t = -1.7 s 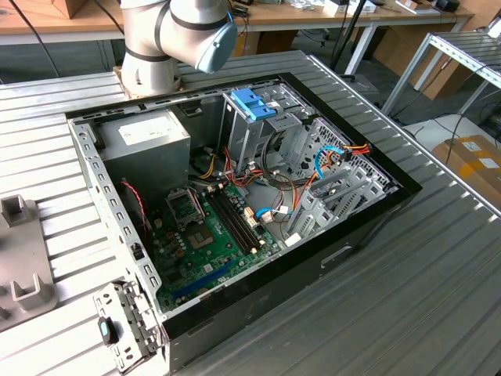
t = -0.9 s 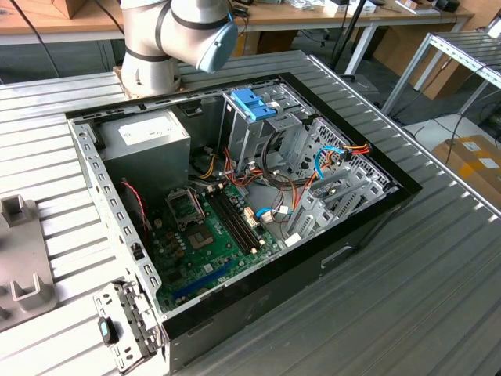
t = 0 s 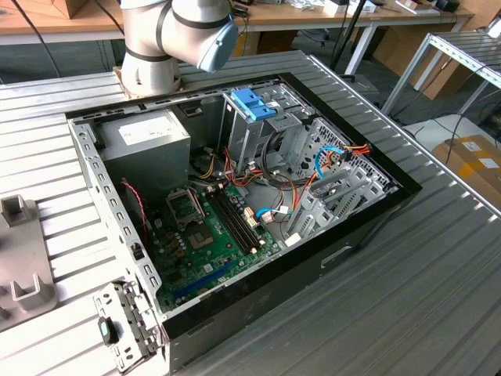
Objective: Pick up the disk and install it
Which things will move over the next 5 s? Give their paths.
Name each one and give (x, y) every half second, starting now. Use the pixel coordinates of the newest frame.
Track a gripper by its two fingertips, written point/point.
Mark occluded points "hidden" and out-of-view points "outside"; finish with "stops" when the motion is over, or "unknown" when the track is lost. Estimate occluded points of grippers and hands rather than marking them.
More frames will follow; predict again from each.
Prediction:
hard disk in blue caddy: hidden hidden hidden hidden hidden hidden hidden (3, 63) (5, 58) (7, 53) (10, 50)

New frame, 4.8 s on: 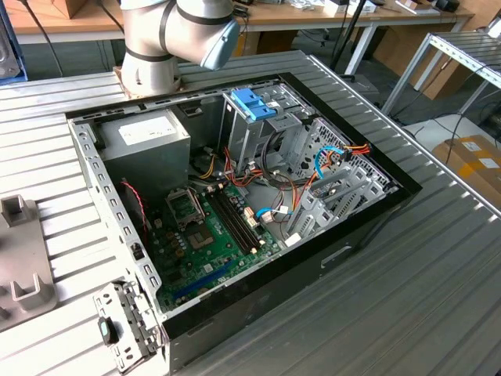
hard disk in blue caddy: (9, 50) (12, 49) (15, 47) (18, 46) (21, 46) (27, 45) (32, 46) (36, 46) (40, 47) (43, 48) (46, 48)

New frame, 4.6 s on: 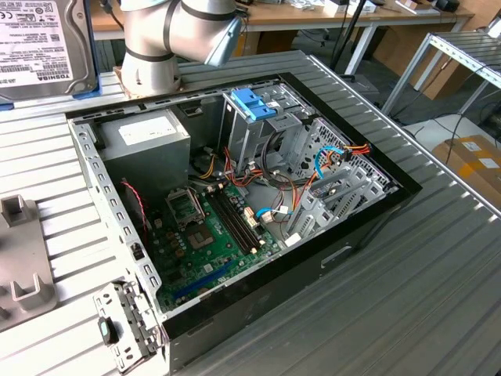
hard disk in blue caddy: (44, 48) (46, 48) (49, 49) (51, 49) (54, 49) (57, 50) (61, 51) (64, 52) (67, 53) (71, 53) (75, 55)
gripper: outside outside outside outside outside/(6, 15) outside/(13, 18) (15, 2)/(22, 21) (21, 5)/(27, 24) (27, 8)/(34, 28) (33, 11)/(41, 31) (39, 14)/(46, 34)

